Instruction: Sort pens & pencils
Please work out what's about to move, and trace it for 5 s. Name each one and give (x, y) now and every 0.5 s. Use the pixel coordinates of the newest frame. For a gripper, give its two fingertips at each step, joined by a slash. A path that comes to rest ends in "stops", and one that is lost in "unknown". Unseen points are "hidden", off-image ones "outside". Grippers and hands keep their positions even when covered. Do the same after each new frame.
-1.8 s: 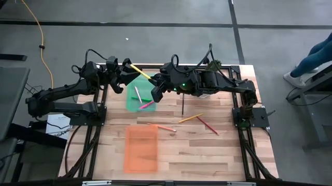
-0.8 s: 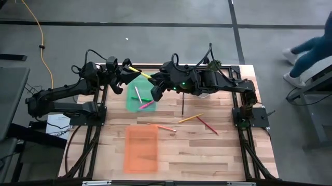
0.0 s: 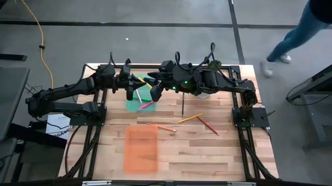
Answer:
yellow pen: (144, 82) (142, 88) (140, 95) (142, 96) (146, 89) (146, 87) stops
robot's left gripper: (146, 82)/(146, 83) (139, 88)/(140, 89) (140, 92)/(141, 93) (139, 90)/(141, 93) (149, 87)/(150, 91) (149, 97)/(149, 101) (145, 101)/(144, 106) (143, 104)/(142, 109) (143, 104)/(142, 109) (142, 103)/(142, 107) (143, 102)/(143, 106)
robot's right gripper: (144, 79)/(148, 75) (145, 82)/(148, 78) (147, 87)/(150, 83) (150, 92)/(152, 87) (164, 99)/(166, 94) (175, 103)/(176, 99) (176, 114)/(178, 110) (185, 121)/(188, 119) (197, 127)/(201, 125) (205, 129)/(208, 127) (209, 128)/(212, 125)

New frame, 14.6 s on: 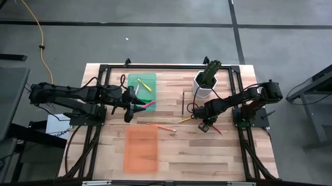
red pencil: (212, 125) (209, 126) (205, 127) (202, 128) (189, 120) (178, 111) (168, 104) (162, 98) (159, 96) stops
robot's left gripper: (146, 105)/(146, 109) (146, 105)/(146, 109) (146, 105)/(146, 109) (146, 105)/(146, 109) (146, 103)/(146, 107) (146, 102)/(146, 107) (148, 100)/(148, 105) (150, 97)/(150, 102) (153, 97)/(153, 102) (157, 98)/(157, 103) (158, 97)/(158, 102)
robot's right gripper: (208, 124)/(209, 123) (208, 124)/(209, 123) (206, 125)/(207, 124) (200, 126)/(200, 125) (188, 120)/(189, 120) (176, 110)/(176, 110) (167, 103)/(167, 102) (160, 95)/(160, 95) (157, 94)/(157, 93) stops

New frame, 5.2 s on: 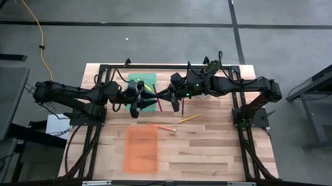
red pencil: (157, 98) (157, 98) (157, 98) (157, 98) (156, 102) (149, 120) (145, 128) (143, 134) stops
robot's left gripper: (158, 97)/(157, 101) (159, 98)/(158, 102) (161, 100)/(161, 103) (161, 101)/(161, 102) (161, 101)/(161, 102) (161, 103)/(160, 103) (160, 105)/(160, 105) (158, 112)/(158, 112) (150, 121)/(150, 122) (147, 121)/(147, 122) (139, 117)/(139, 117)
robot's right gripper: (156, 96)/(156, 96) (156, 96)/(156, 96) (156, 96)/(156, 96) (156, 96)/(156, 96) (156, 97)/(156, 95) (156, 98)/(156, 94) (155, 98)/(156, 94) (157, 100)/(157, 96) (170, 110)/(171, 106) (170, 116)/(171, 113) (168, 121)/(169, 117)

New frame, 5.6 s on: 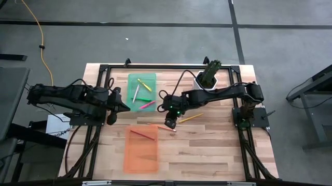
robot's right gripper: (166, 119)/(167, 116) (169, 116)/(171, 112) (177, 115)/(178, 112) (182, 116)/(183, 112) (183, 117)/(184, 113) (189, 122)/(189, 119) (191, 119)/(190, 115) (191, 118)/(190, 114) (194, 120)/(193, 116) (192, 119)/(191, 116) (191, 117)/(190, 115)

